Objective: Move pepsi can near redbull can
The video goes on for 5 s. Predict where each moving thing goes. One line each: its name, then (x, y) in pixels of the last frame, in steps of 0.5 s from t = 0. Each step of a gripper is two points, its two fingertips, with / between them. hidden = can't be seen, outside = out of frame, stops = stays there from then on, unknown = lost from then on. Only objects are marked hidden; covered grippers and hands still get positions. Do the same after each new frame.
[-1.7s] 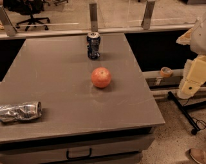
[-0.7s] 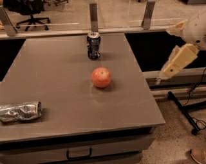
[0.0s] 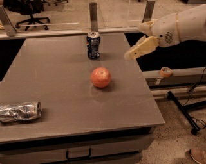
blue pepsi can: (94, 46) (94, 46) (94, 46) (94, 46) (94, 46) (94, 46) (94, 45) (93, 43) (86, 40) (78, 38) (71, 40)
robot gripper with yellow fingers: (127, 57)/(139, 28) (125, 56)/(138, 28) (117, 60)/(133, 33) (108, 62)/(127, 38) (101, 60)/(120, 38) (94, 57)/(113, 38) (88, 52)/(101, 38) (84, 45)/(90, 38) (79, 42)/(83, 34) (71, 40)/(75, 33) (64, 42)/(68, 34)

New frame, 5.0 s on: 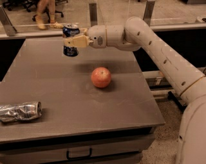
blue pepsi can: (71, 40) (56, 39) (38, 38) (22, 41) (20, 50) (21, 56) (21, 62) (20, 66) (18, 68) (15, 74) (17, 79)
robot gripper with yellow fingers: (64, 42)/(68, 34) (49, 41)/(53, 32) (30, 41)/(35, 31) (13, 44)/(19, 33) (11, 54)/(17, 43) (11, 60)/(18, 48) (11, 67)/(18, 54) (10, 72)/(17, 58) (8, 76)/(14, 60) (4, 82)/(11, 66) (6, 86)/(13, 71)

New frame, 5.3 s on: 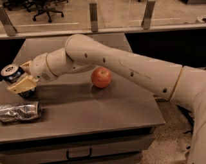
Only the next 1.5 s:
robot gripper with yellow fingers: (8, 89)/(15, 73) (11, 94)/(19, 66) (20, 93)/(33, 52) (34, 74)/(49, 36)

